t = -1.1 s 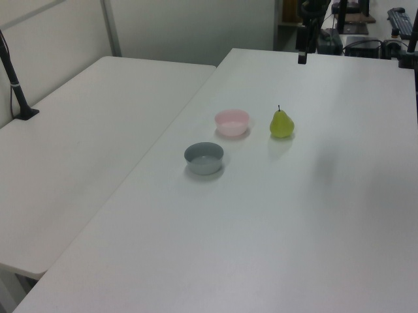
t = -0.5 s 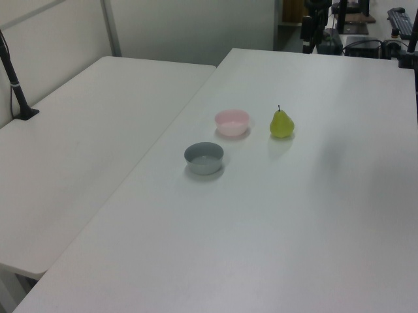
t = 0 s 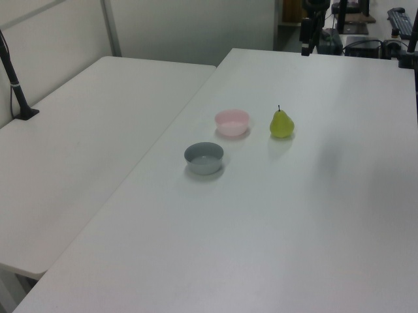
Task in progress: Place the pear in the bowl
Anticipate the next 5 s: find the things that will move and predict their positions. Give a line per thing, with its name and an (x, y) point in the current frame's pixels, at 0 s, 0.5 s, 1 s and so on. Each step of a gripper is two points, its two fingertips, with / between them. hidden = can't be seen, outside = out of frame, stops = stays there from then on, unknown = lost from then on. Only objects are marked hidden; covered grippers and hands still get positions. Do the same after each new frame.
green pear: (281, 125) (281, 125) (281, 125) (281, 125) (281, 125) (280, 125) (278, 117) (269, 92) (254, 86) (238, 102) (234, 111)
gripper: (315, 46)/(306, 56) (301, 63)/(294, 74) (285, 94)/(282, 108) (282, 111)/(280, 126) (285, 118)/(286, 134) (284, 122)/(284, 137) (284, 119)/(284, 132) (276, 88)/(274, 99) (259, 82)/(254, 94) (240, 101)/(234, 113) (240, 111)/(234, 123)

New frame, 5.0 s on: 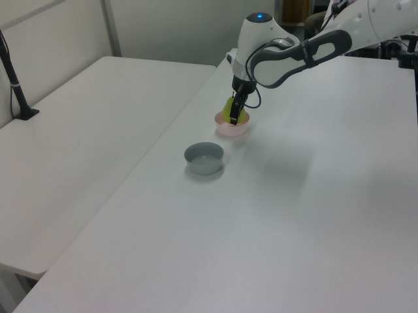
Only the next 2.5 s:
gripper: (239, 111)/(234, 123) (237, 114)/(232, 127) (235, 99)/(227, 114) (258, 70)/(247, 82) (304, 43)/(293, 53) (320, 48)/(309, 59)

